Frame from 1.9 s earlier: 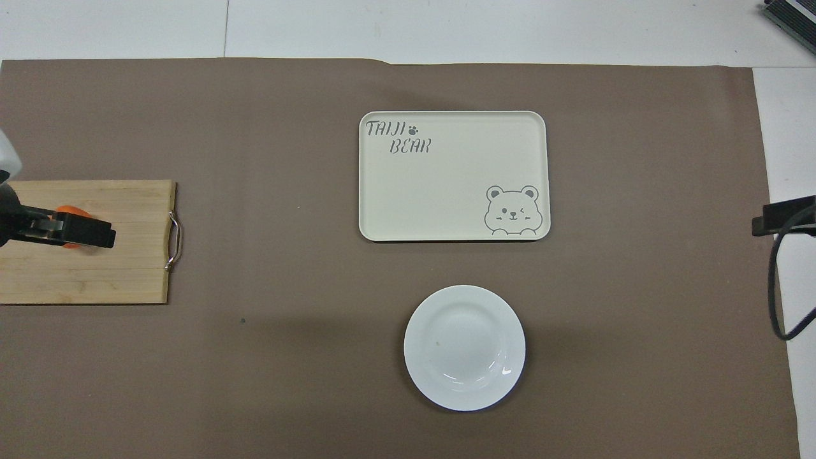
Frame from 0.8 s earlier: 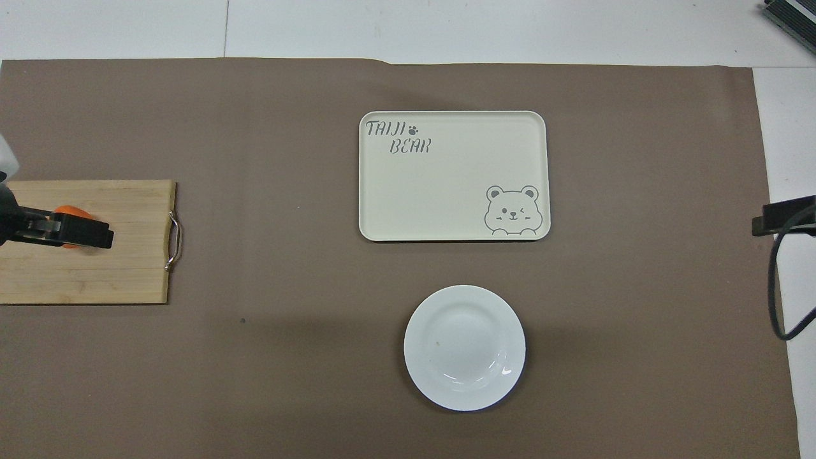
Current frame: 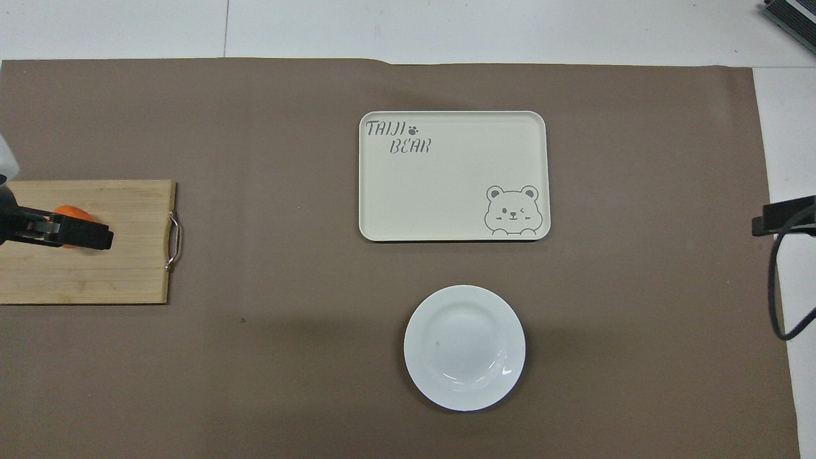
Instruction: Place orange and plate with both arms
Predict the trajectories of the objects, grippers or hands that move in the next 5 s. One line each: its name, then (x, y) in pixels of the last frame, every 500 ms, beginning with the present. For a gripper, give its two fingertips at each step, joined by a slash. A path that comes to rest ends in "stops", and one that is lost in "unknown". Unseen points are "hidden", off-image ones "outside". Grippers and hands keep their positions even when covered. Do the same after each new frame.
orange: (70, 227) (70, 227) (70, 227) (70, 227) (70, 227) (70, 227) (70, 227) (71, 232) (72, 230) (109, 220) (251, 238)
robot's left gripper: (103, 238)/(30, 229) (103, 238)/(30, 229) (87, 234)/(14, 226) (65, 210)/(1, 199) (77, 211)/(25, 193) (71, 231)/(28, 208) (82, 233)/(42, 209) (85, 239)/(50, 216) (85, 236)/(54, 215) (127, 225)/(94, 203) (268, 234)/(232, 217)

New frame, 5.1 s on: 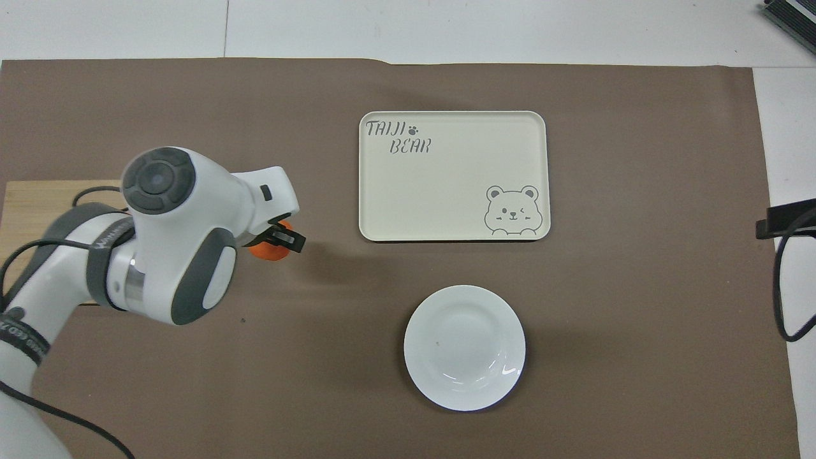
orange: (269, 240) (415, 307) (456, 335) (463, 340) (462, 339) stops
robot's left gripper: (287, 237)/(250, 221) (424, 294)/(384, 283) (473, 333)/(434, 322) (485, 342)/(437, 329) (440, 303)/(392, 293) (300, 227)/(250, 215) (199, 219)/(141, 204) (148, 211)/(77, 193) (133, 209)/(61, 191) (132, 209)/(60, 196) (138, 211)/(66, 201)
robot's right gripper: outside/(767, 230) outside/(769, 230) outside/(771, 232) outside/(764, 235) (767, 255)/(706, 250) (663, 271)/(616, 272) (588, 301)/(554, 306) (544, 325)/(513, 330) (532, 339)/(505, 340) (519, 343)/(494, 343) (507, 345)/(499, 344)

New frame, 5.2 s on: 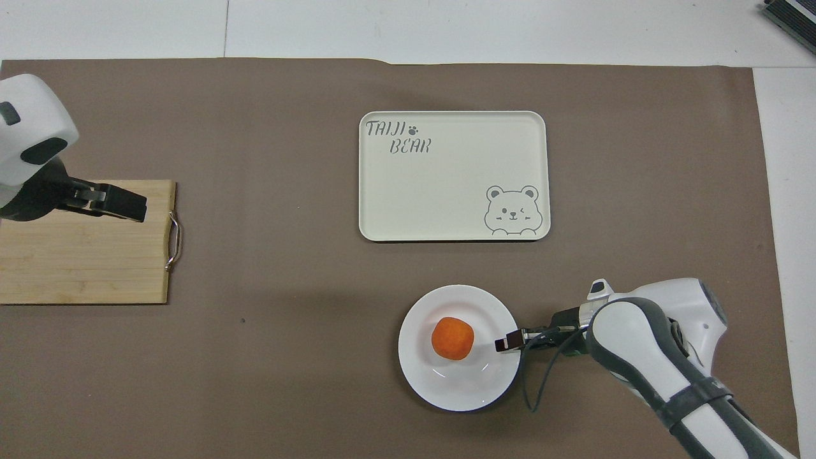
orange: (453, 338) (431, 318) (433, 293) (439, 245) (434, 191) (421, 166) (417, 166) (426, 177) (434, 187) stops
white round plate: (459, 348) (455, 336) (459, 310) (468, 261) (464, 199) (451, 164) stops
robot's right gripper: (503, 344)/(501, 344) (503, 329)/(501, 329) (510, 304)/(508, 304) (517, 256)/(516, 256) (513, 188)/(512, 187) (497, 168)/(496, 167) (491, 168)/(490, 167) (501, 175)/(493, 171) (549, 174)/(517, 168) (623, 167)/(576, 166) (718, 194)/(661, 190)

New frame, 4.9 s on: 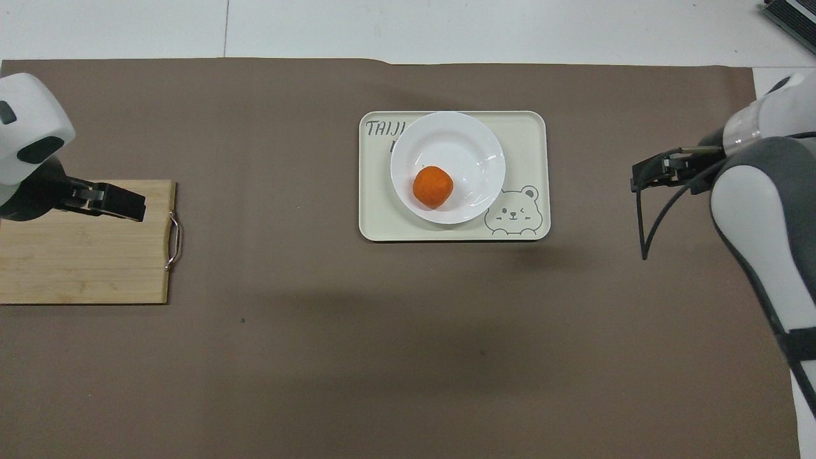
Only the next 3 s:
robot's right gripper: (701, 188)/(645, 186) (797, 219)/(735, 210) outside/(782, 231) outside/(767, 236) outside/(754, 242) stops

